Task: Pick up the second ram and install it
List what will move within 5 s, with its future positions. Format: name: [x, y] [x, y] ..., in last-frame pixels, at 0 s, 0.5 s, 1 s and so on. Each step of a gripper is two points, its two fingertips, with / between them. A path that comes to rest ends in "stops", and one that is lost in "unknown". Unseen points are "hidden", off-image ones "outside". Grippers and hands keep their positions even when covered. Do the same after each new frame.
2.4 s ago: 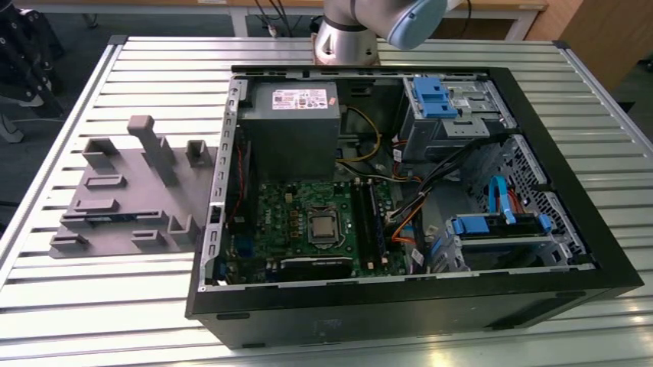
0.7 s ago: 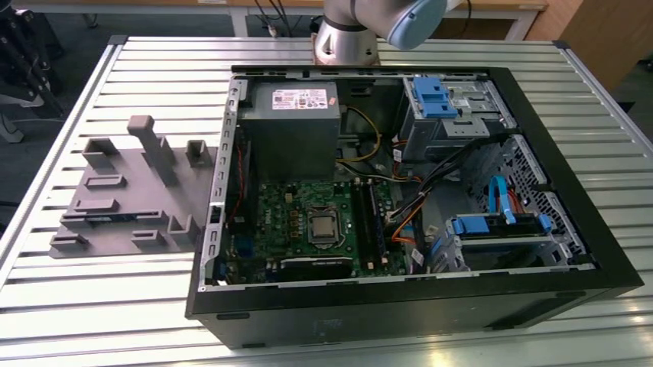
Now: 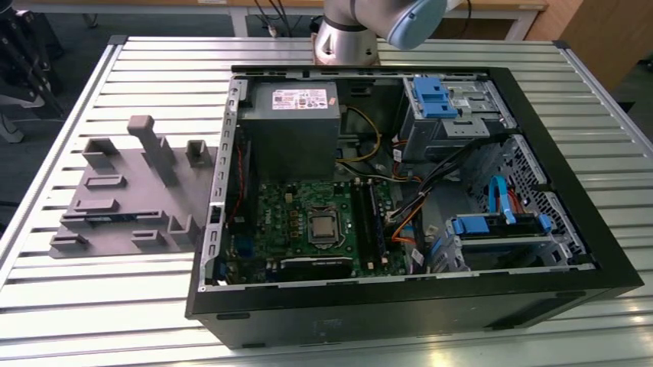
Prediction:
gripper: [52, 118]/[51, 118] [52, 119]/[52, 119] [54, 122]/[54, 122] [59, 126]/[58, 130] [64, 130]/[61, 138] [68, 137]/[65, 145] [71, 144]/[68, 153] [76, 146]/[69, 163] [79, 152]/[72, 168] [82, 156]/[75, 172] [83, 157]/[75, 173]

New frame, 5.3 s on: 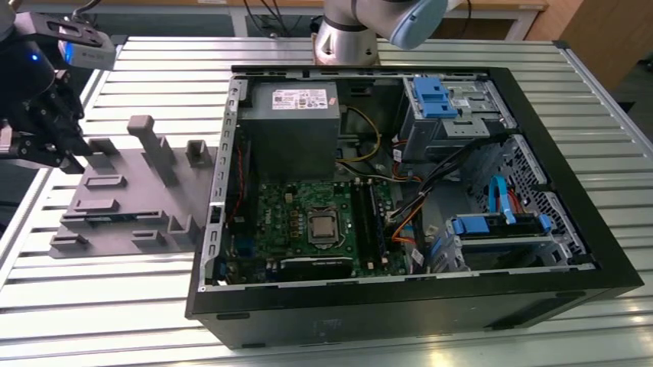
gripper: [83, 157]/[75, 174] [84, 158]/[77, 175] [87, 163]/[80, 180] [89, 169]/[82, 186] [91, 173]/[84, 190] [91, 175]/[84, 191] [91, 175]/[84, 191] [91, 175]/[84, 192] [93, 176]/[86, 193] stops

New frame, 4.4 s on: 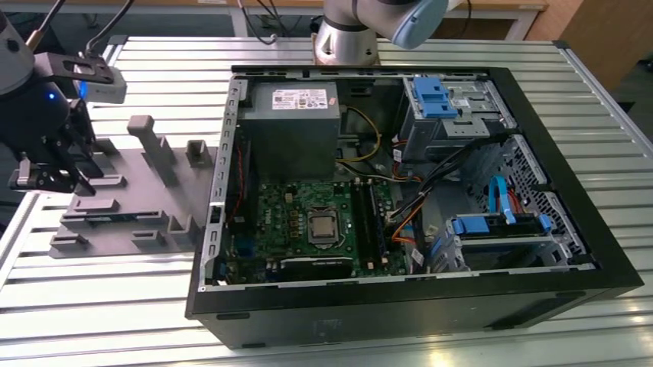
gripper: [94, 178]/[87, 195] [95, 180]/[88, 197] [95, 180]/[88, 197] [96, 181]/[89, 198] [96, 183]/[89, 200] [98, 189]/[91, 206] [100, 193]/[94, 209] [103, 197]/[96, 214] [105, 200]/[99, 217] stops

